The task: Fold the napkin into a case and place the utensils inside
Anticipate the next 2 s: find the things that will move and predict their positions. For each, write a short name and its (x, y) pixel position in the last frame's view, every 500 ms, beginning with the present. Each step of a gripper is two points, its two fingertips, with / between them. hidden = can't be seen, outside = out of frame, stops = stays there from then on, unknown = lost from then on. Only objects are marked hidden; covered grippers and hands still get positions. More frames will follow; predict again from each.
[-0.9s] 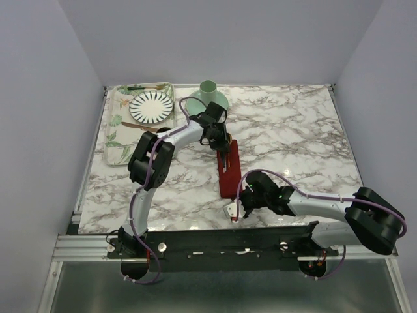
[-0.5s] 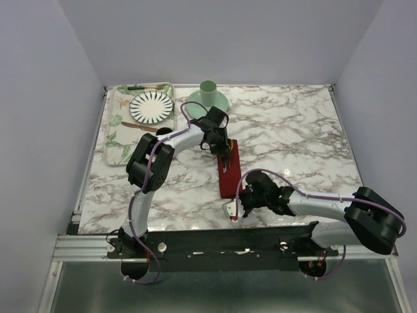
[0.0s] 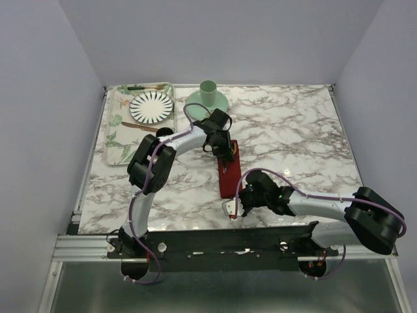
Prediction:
robot's left gripper: (230, 159)/(233, 158) (218, 138)/(231, 137) (163, 99)/(182, 97) (154, 138)/(172, 140) unknown
robot's right gripper: (231, 199)/(231, 198) (230, 195)/(230, 194) (239, 153)/(240, 150) (276, 153)/(295, 144) unknown

